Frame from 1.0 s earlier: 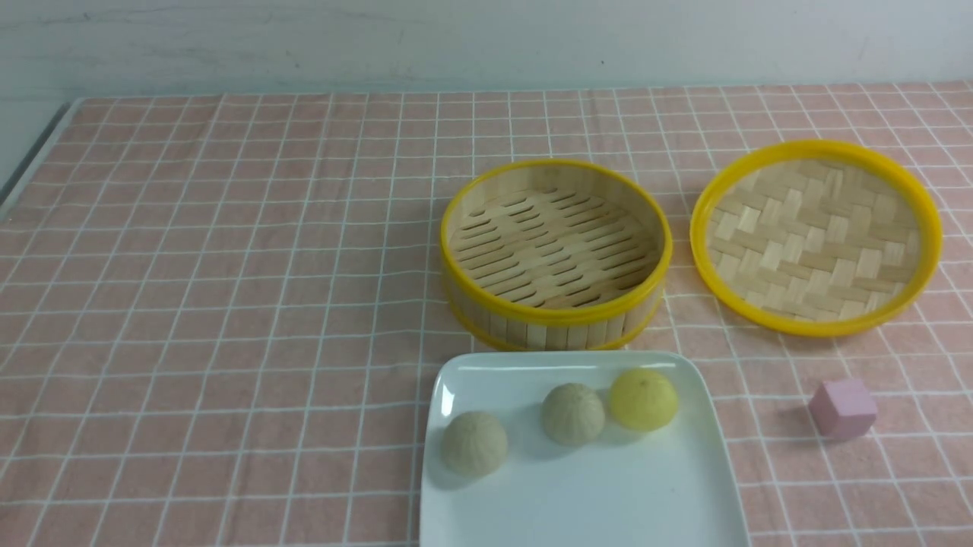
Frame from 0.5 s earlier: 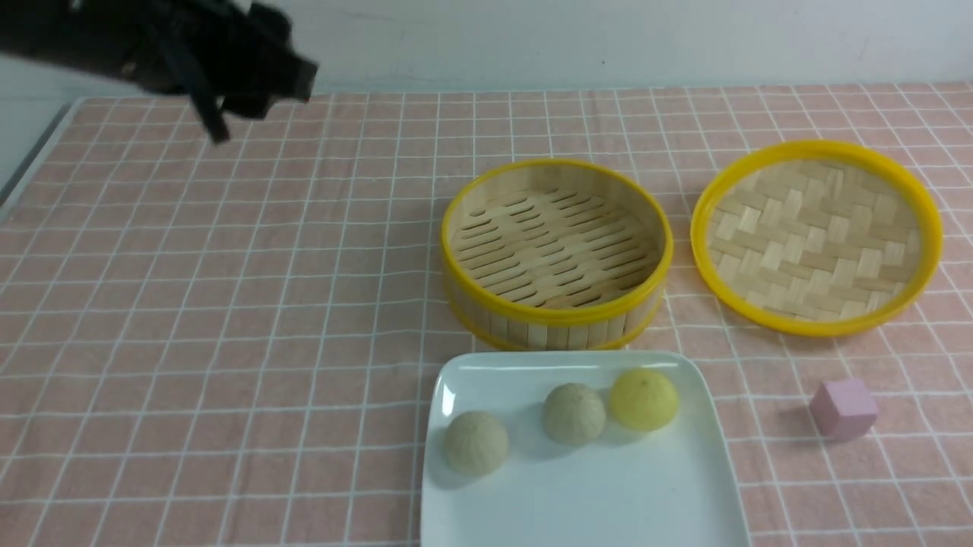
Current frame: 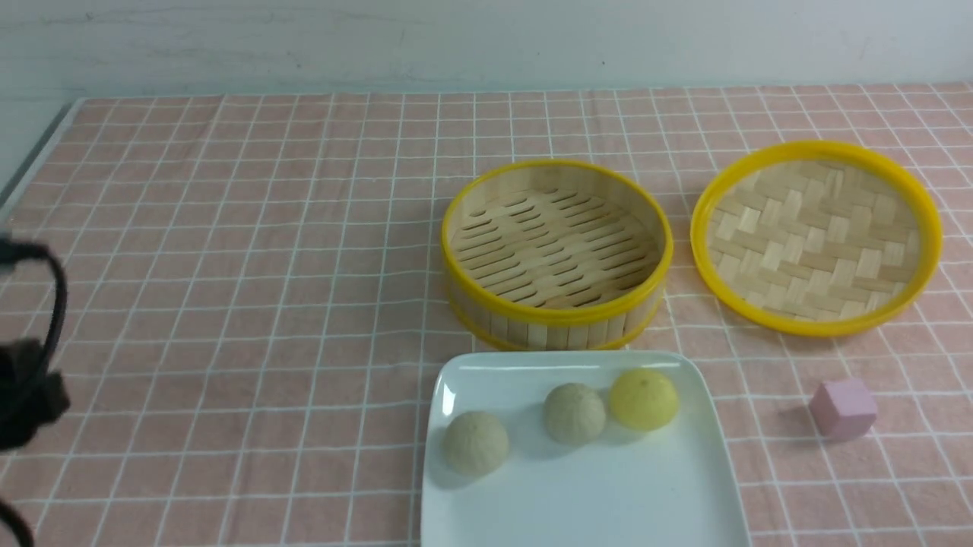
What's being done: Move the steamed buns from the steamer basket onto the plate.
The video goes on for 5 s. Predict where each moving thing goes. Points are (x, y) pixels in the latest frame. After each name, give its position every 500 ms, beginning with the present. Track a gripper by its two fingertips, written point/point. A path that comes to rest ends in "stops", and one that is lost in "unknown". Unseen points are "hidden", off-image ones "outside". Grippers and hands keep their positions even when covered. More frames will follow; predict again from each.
robot's left gripper: outside/(43, 342) outside/(34, 504) outside/(11, 545) outside outside outside outside outside/(43, 545) stops

